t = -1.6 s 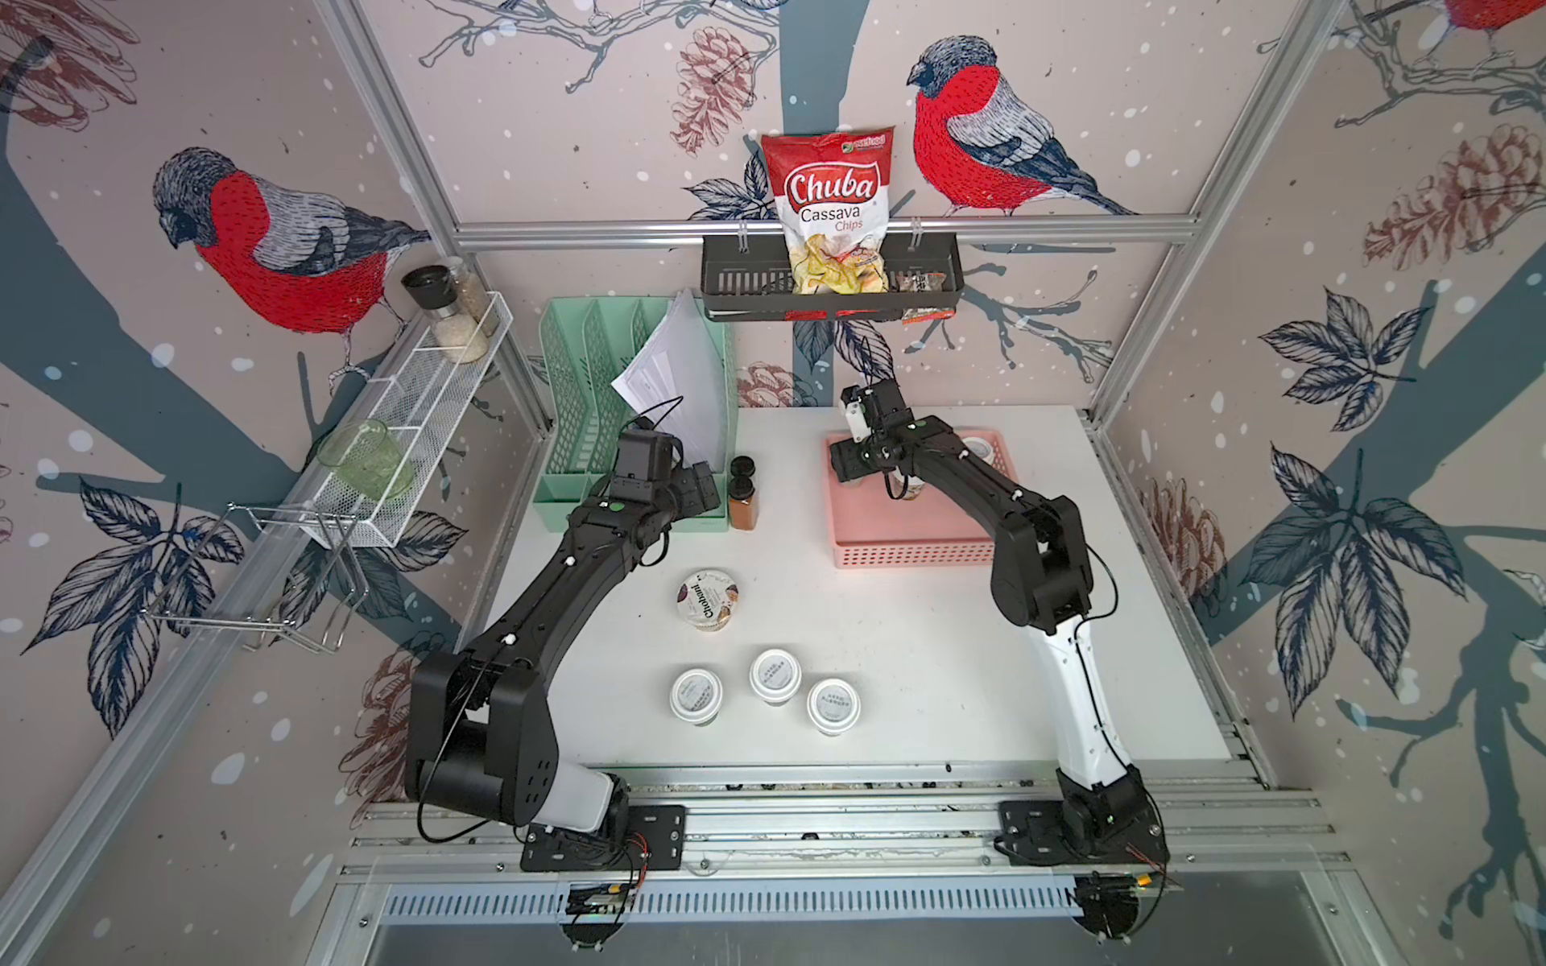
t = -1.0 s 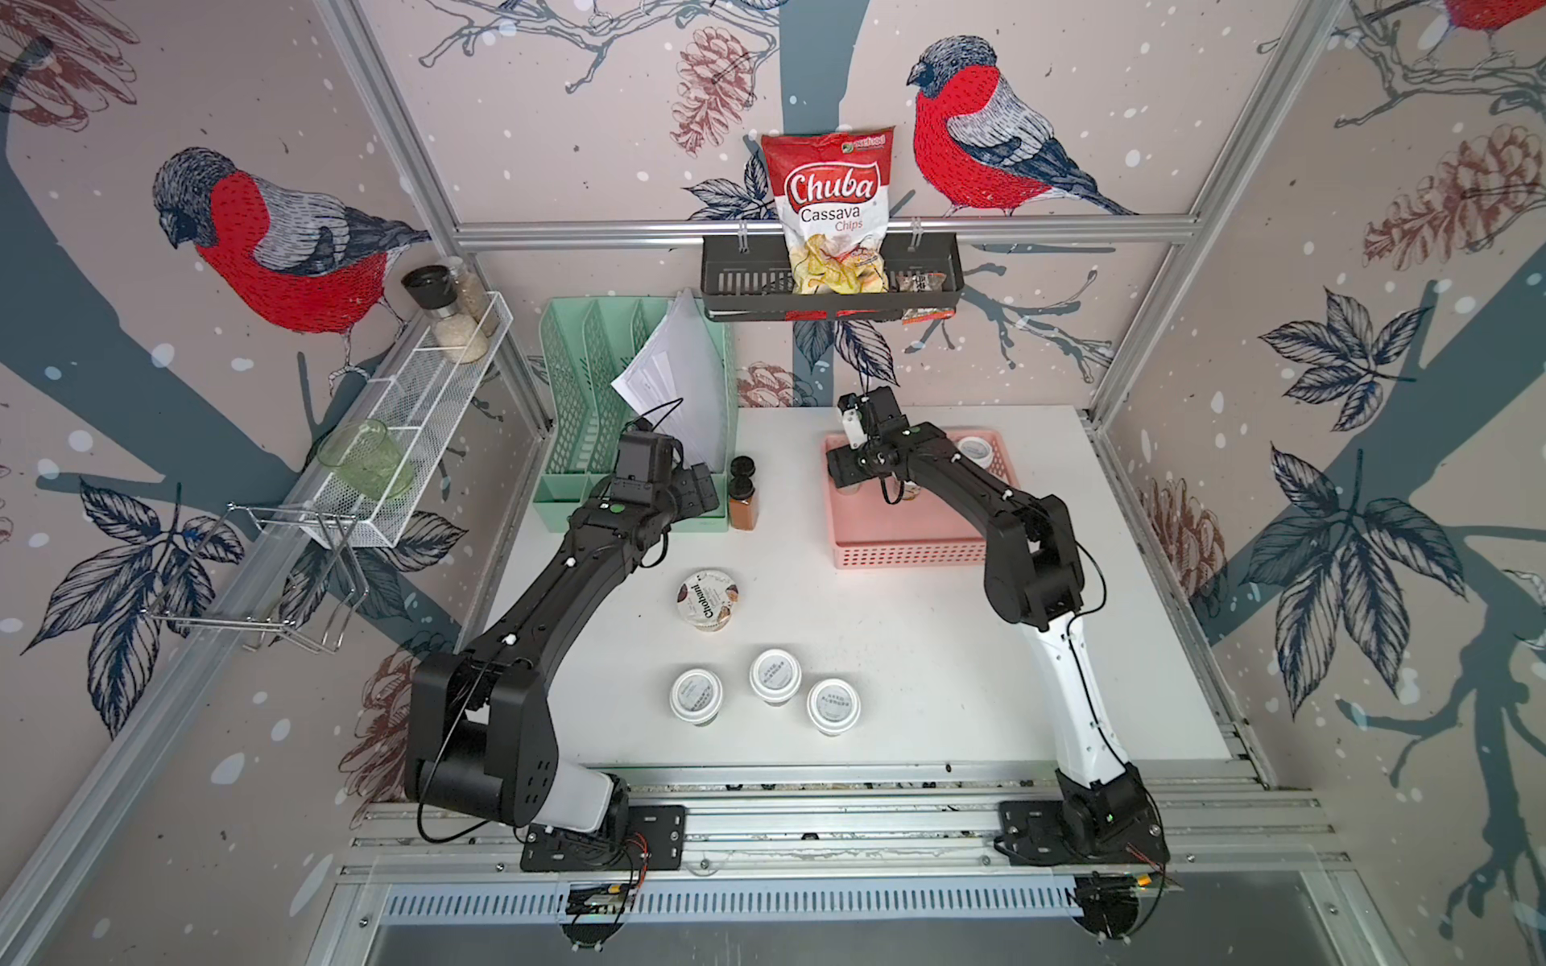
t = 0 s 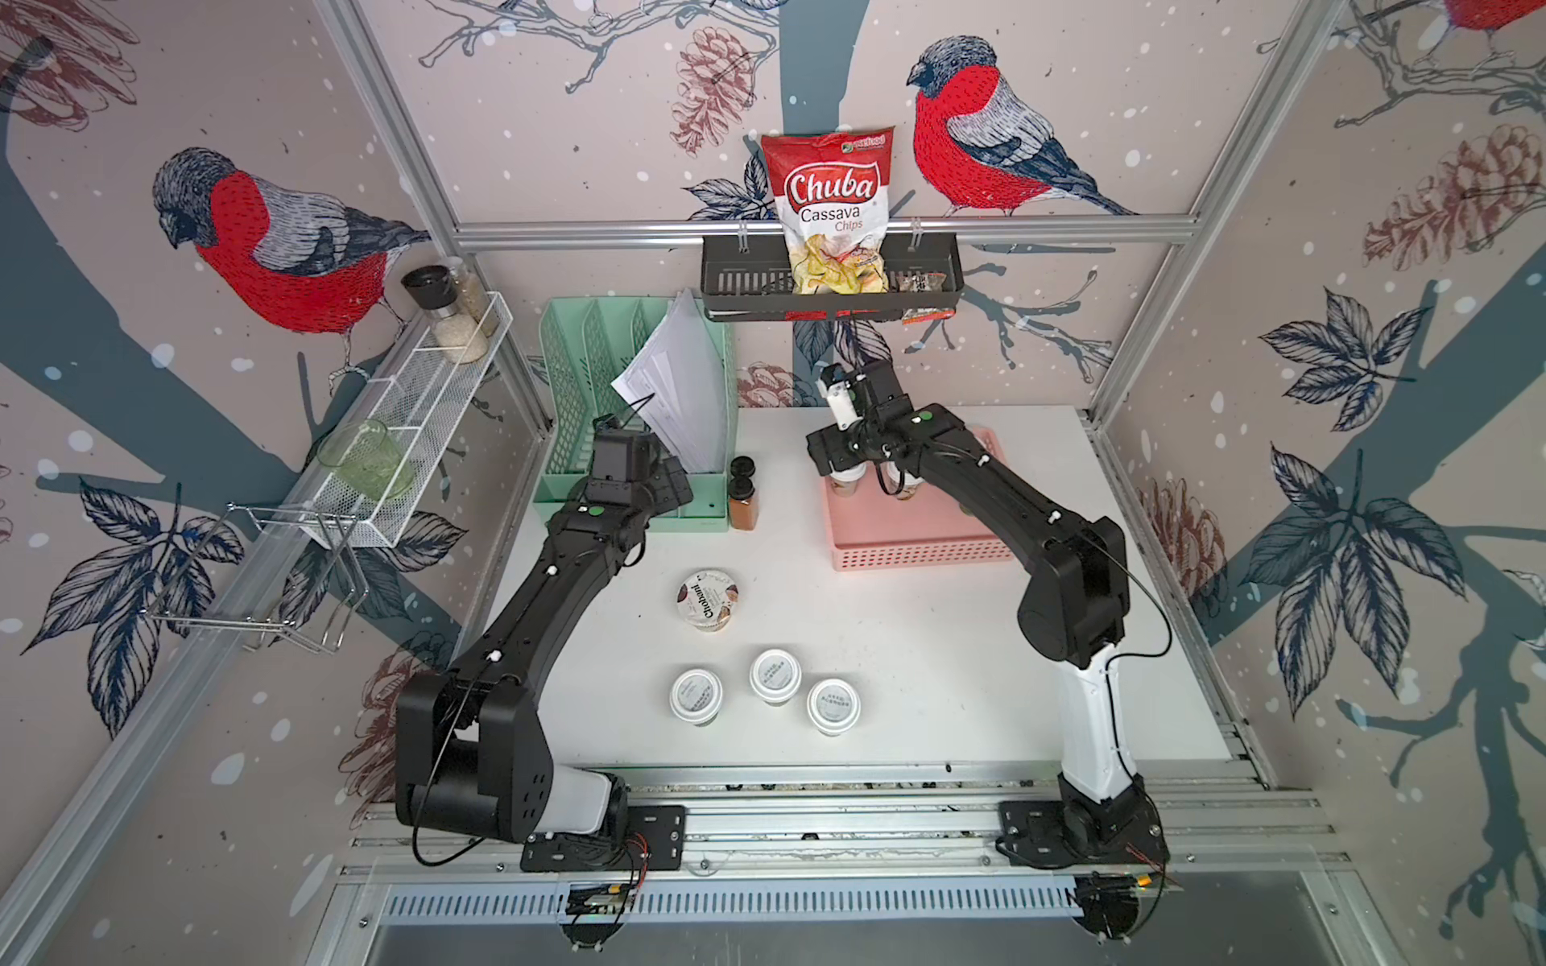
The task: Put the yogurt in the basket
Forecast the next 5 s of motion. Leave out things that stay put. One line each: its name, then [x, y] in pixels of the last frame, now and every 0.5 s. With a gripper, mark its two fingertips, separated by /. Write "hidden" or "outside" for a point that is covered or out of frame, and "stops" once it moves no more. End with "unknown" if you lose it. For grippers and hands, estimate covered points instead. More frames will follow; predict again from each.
wide yogurt cup with printed lid: [708, 599] [708, 599] [708, 599] [708, 599] [708, 599] [706, 599] [705, 599] [705, 599] [706, 600] [715, 578] [783, 517]
robot's left gripper: [620, 493]/[675, 473] [593, 496]/[646, 470] [590, 498]/[644, 471] [604, 518]/[656, 493] [608, 525]/[660, 500] [611, 529]/[662, 504] [611, 528]/[662, 504] [610, 529]/[662, 505] [610, 528]/[662, 505] [609, 527]/[661, 504] [638, 499]/[691, 480]
robot's right gripper: [808, 452]/[854, 434] [704, 580]/[749, 541] [672, 611]/[714, 568] [721, 580]/[761, 562] [727, 574]/[756, 575] [729, 588]/[749, 589] [728, 590]/[743, 592] [727, 589]/[736, 591] [730, 591]/[733, 591] [737, 570]/[739, 570] [811, 513]/[814, 514]

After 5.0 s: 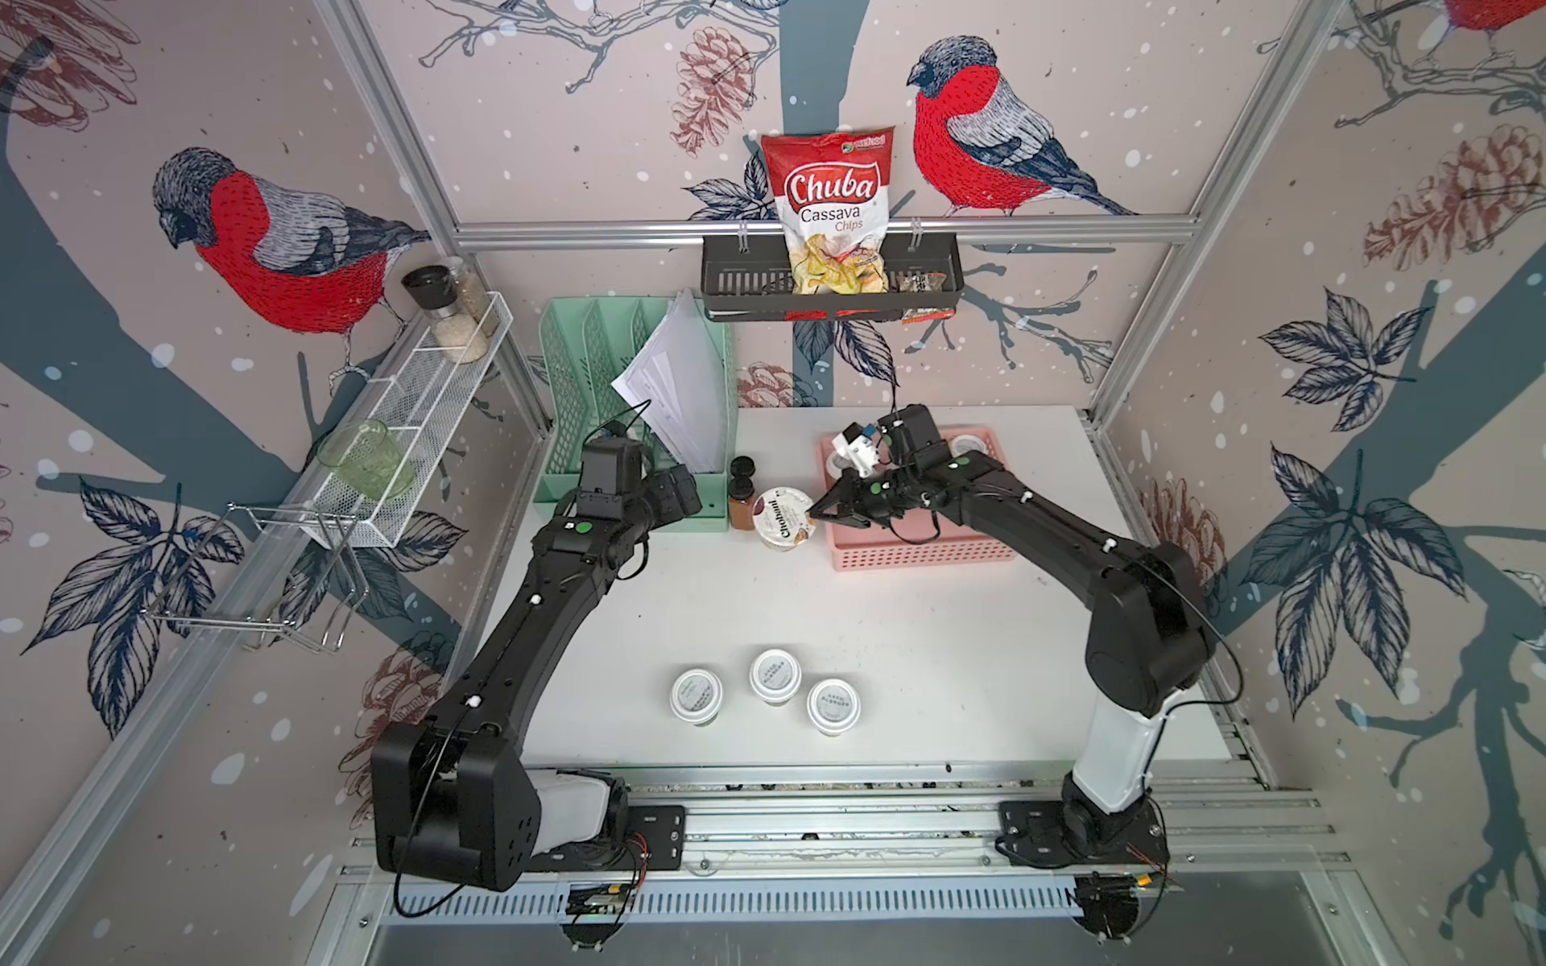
wide yogurt cup with printed lid: [783, 517] [829, 503] [861, 494] [856, 501] stops
robot's left gripper: [638, 499]/[691, 480] [661, 475]/[714, 459] stops
robot's right gripper: [811, 513]/[814, 514] [887, 492]/[890, 493] [884, 491]/[887, 492] [877, 500]/[881, 501] [876, 504]/[880, 506] [874, 504]/[880, 507] [871, 491]/[888, 499] [854, 492]/[887, 494] [805, 685]/[854, 640] [810, 726]/[857, 675] [813, 724]/[856, 678]

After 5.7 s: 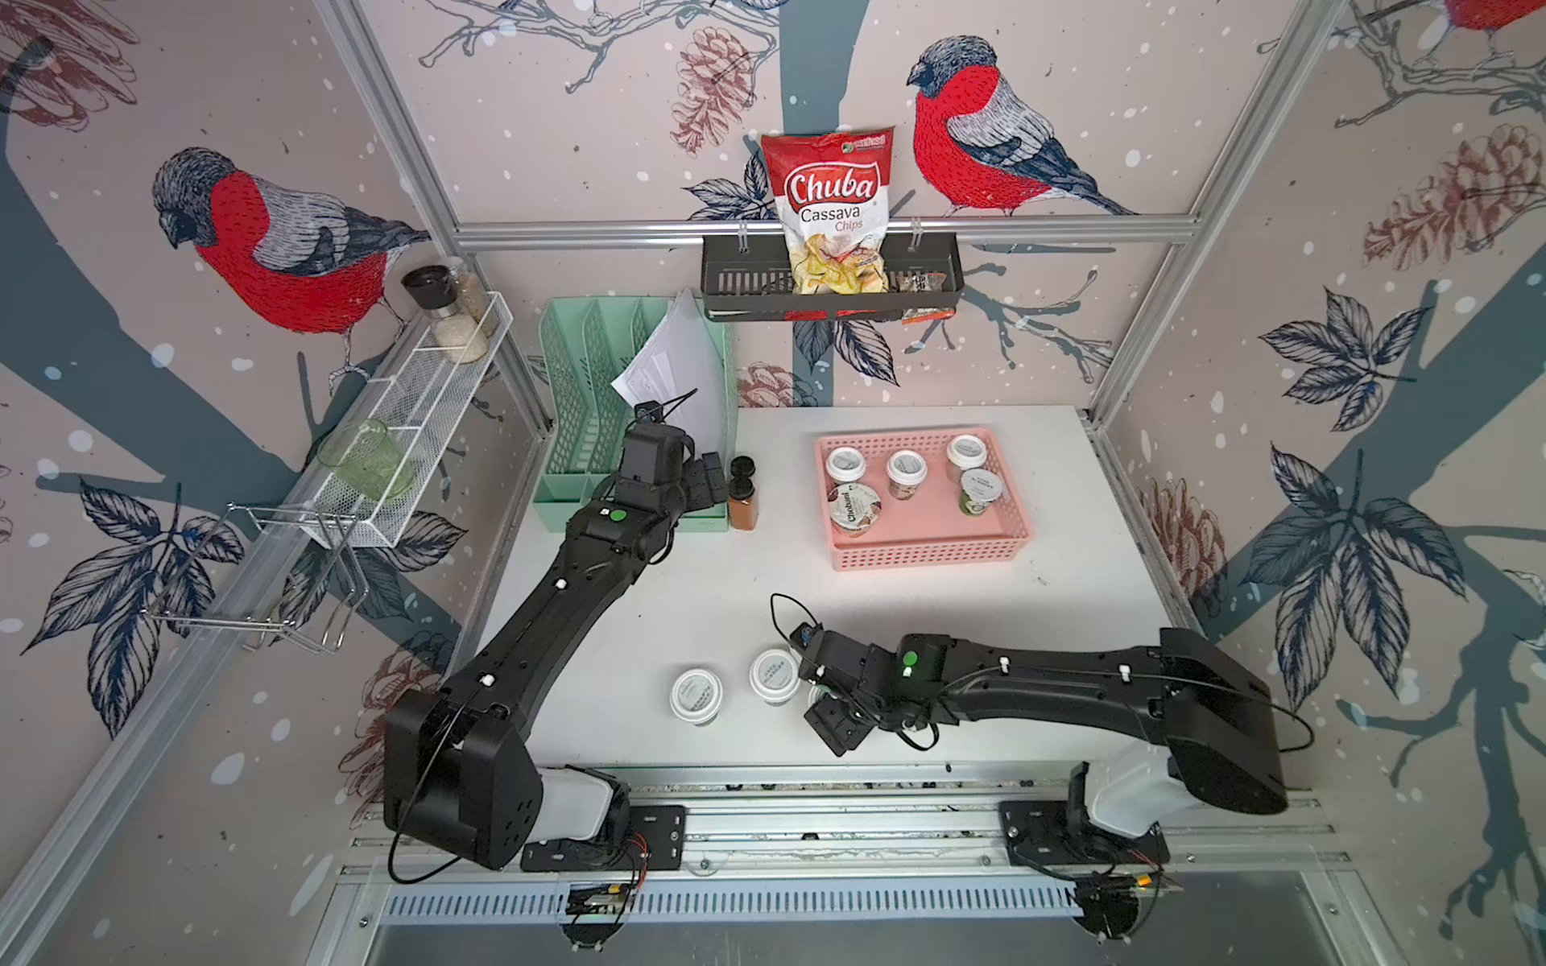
robot's left gripper: [657, 476]/[715, 465] [657, 476]/[715, 466] [657, 477]/[715, 466] [656, 476]/[715, 466] [656, 476]/[715, 466] [658, 474]/[718, 463] [676, 469]/[734, 460] [694, 473]/[751, 464] stops
robot's right gripper: [818, 725]/[853, 688] [819, 722]/[853, 687] [825, 703]/[860, 672] [823, 701]/[861, 668] [825, 698]/[861, 667] [826, 631]/[866, 605] [874, 504]/[918, 493] [919, 488]/[961, 485] stops

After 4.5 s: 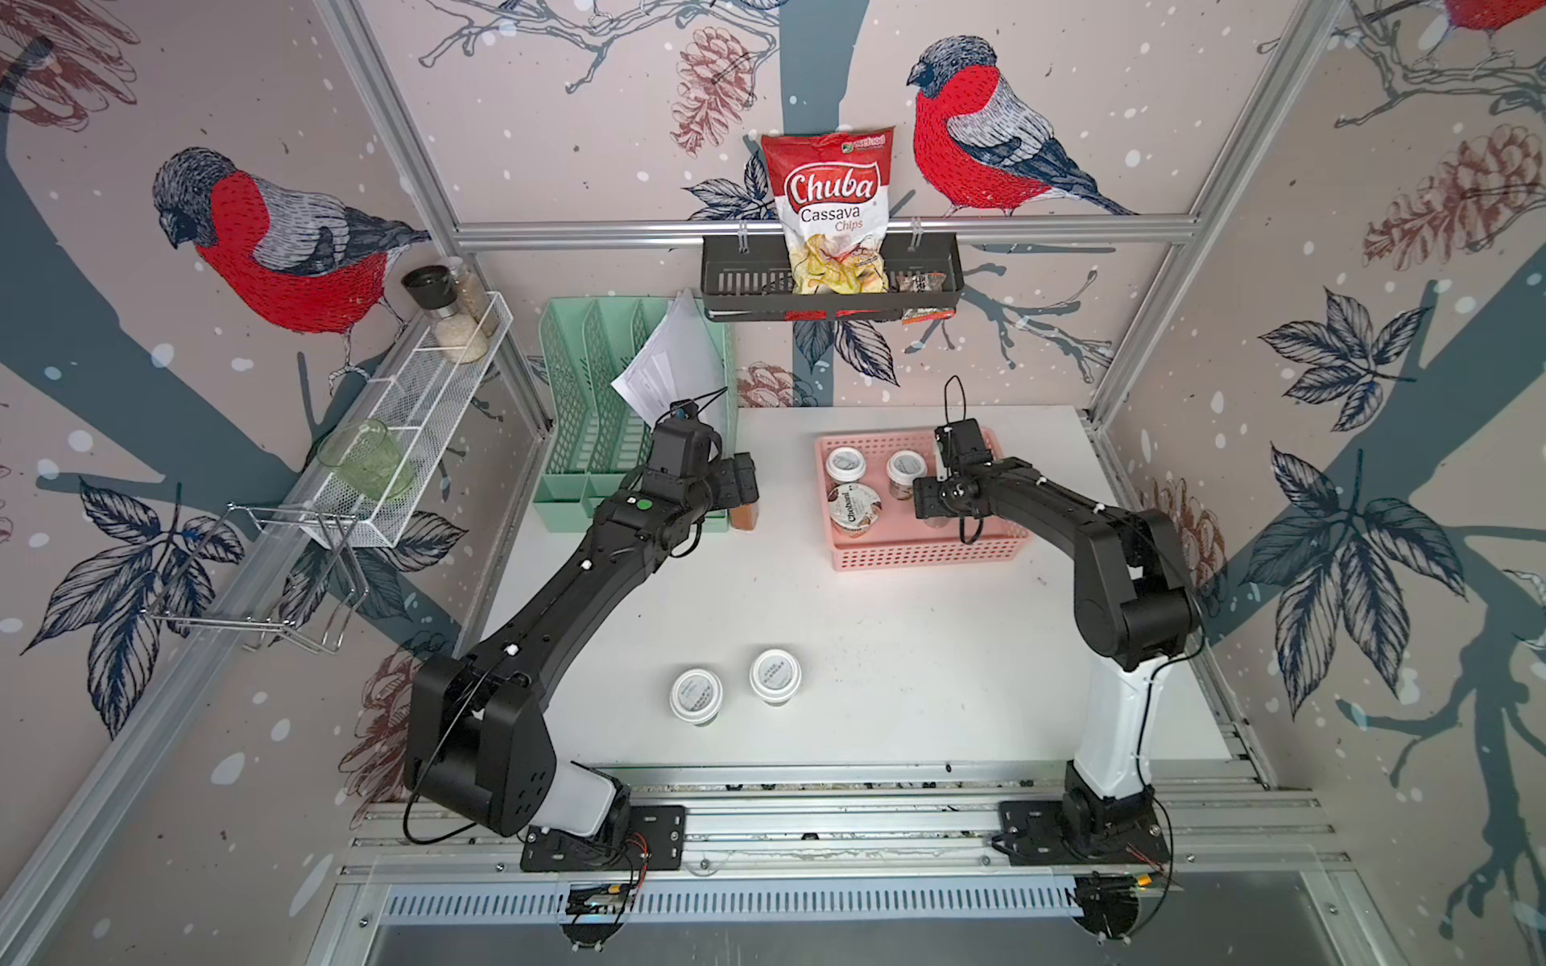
robot's left gripper: [695, 476]/[751, 467] [694, 476]/[750, 467] [689, 474]/[746, 466] [656, 479]/[713, 466] stops
robot's right gripper: [919, 503]/[959, 501] [918, 496]/[963, 494] [918, 480]/[965, 478] [812, 561]/[855, 532] [767, 690]/[802, 633] [765, 700]/[800, 643] [759, 694]/[791, 645] [764, 687]/[792, 644] [763, 689]/[792, 646] [767, 682]/[795, 641] [798, 604]/[834, 573]

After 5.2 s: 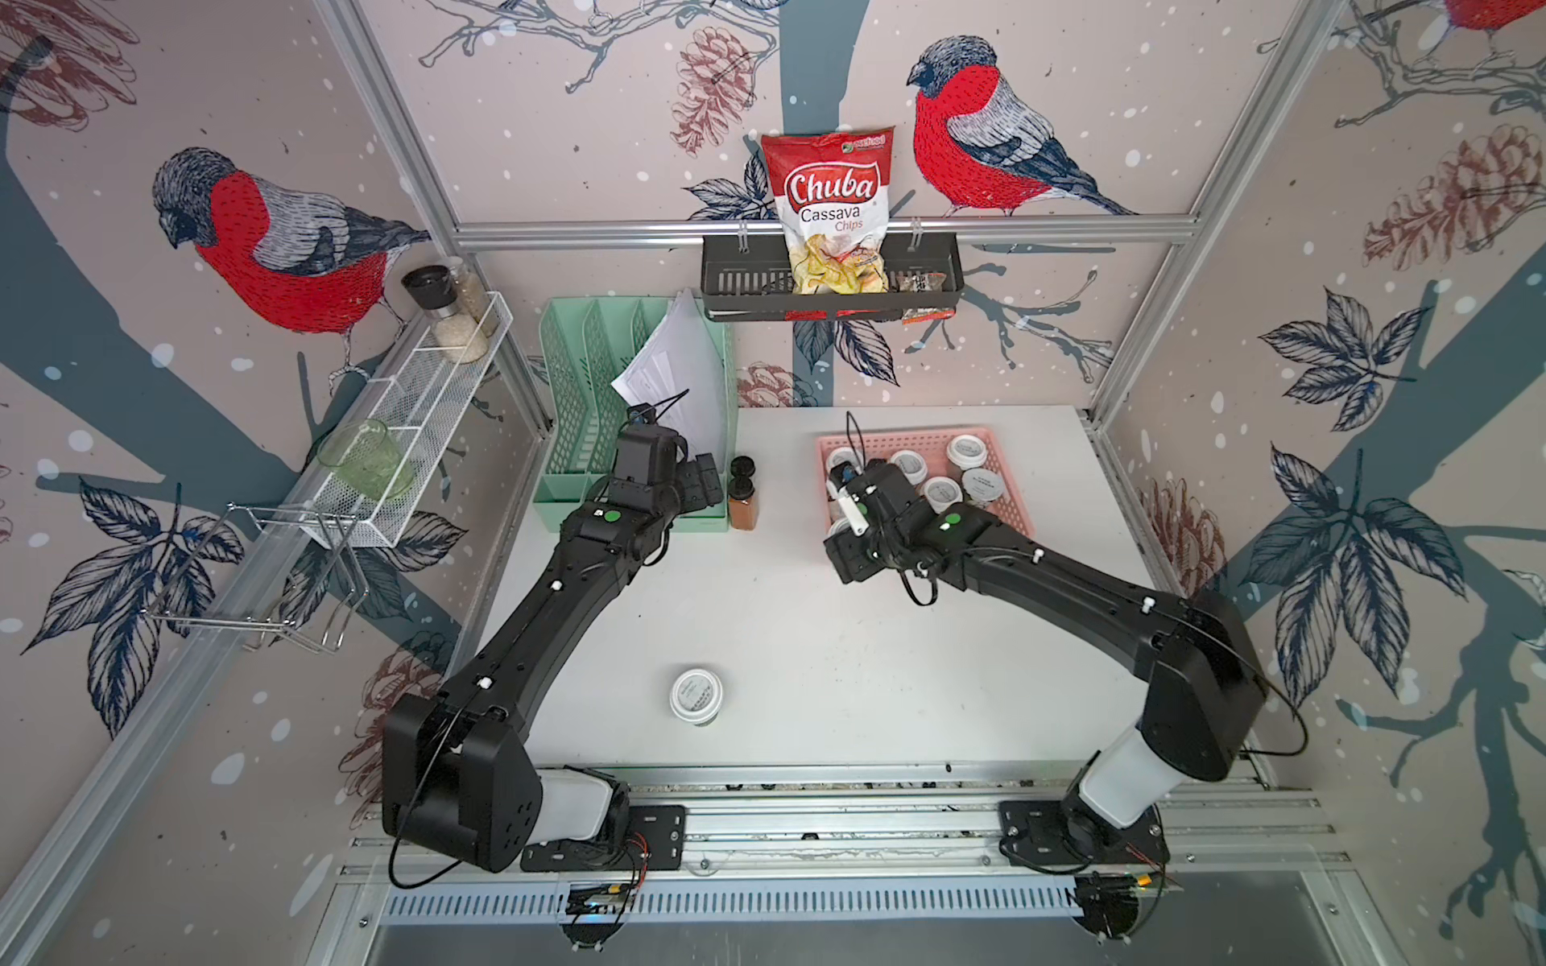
robot's left gripper: [652, 480]/[710, 467] [652, 479]/[710, 467] [675, 485]/[733, 478] [676, 487]/[733, 479] [674, 486]/[732, 478] [673, 485]/[731, 477] [672, 484]/[730, 476] [648, 481]/[706, 469] [623, 488]/[680, 471] stops
robot's right gripper: [830, 553]/[870, 531] [884, 500]/[927, 489] [884, 511]/[925, 501] [880, 521]/[919, 511] [880, 524]/[919, 514] [879, 525]/[919, 515] [879, 522]/[923, 512] [866, 493]/[914, 479] [736, 637]/[774, 586] [678, 707]/[707, 641] [675, 719]/[703, 653]

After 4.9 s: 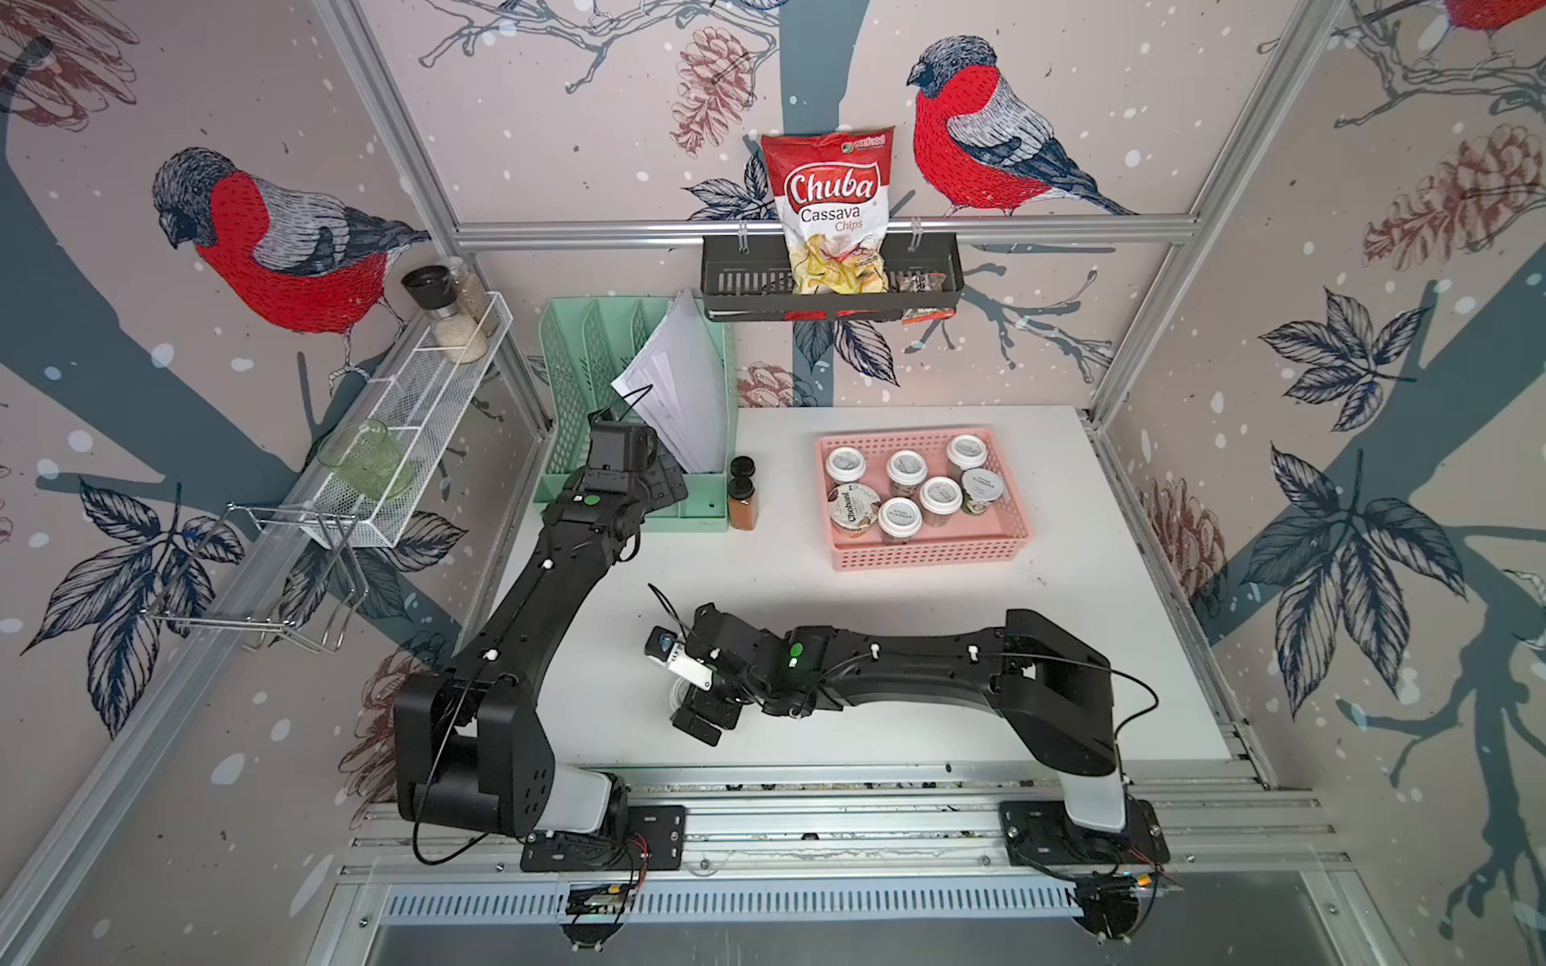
small white-lidded yogurt bottle: [696, 696] [707, 678] [717, 658] [720, 652] [720, 652] [720, 653] [720, 652] [720, 649] [737, 636] [792, 595] [848, 554]
robot's left gripper: [612, 491]/[669, 472] [615, 491]/[671, 472] [618, 491]/[674, 472] [617, 490]/[674, 471] [617, 490]/[674, 470] [617, 490]/[674, 471] [618, 490]/[675, 471] [621, 490]/[677, 471] [621, 489]/[677, 472] [622, 489]/[679, 471] [653, 470]/[711, 458]
robot's right gripper: [674, 719]/[702, 654] [692, 702]/[719, 646] [715, 679]/[745, 628] [690, 668]/[727, 616] [695, 672]/[727, 628] [701, 677]/[732, 634] [702, 674]/[734, 630] [703, 671]/[733, 630] [706, 667]/[734, 630] [714, 644]/[742, 609] [815, 568]/[852, 548]

